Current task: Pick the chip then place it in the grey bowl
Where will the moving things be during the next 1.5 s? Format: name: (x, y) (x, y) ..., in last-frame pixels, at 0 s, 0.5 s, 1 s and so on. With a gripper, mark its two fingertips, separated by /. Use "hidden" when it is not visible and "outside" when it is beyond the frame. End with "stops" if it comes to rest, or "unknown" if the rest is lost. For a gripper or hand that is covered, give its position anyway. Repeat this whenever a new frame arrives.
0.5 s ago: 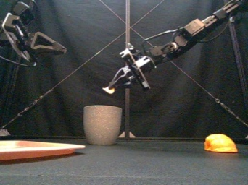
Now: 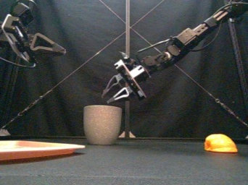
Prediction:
right gripper: (108, 102)/(102, 97) (127, 83)/(124, 77) (160, 53)/(161, 54) (163, 48)/(164, 50)

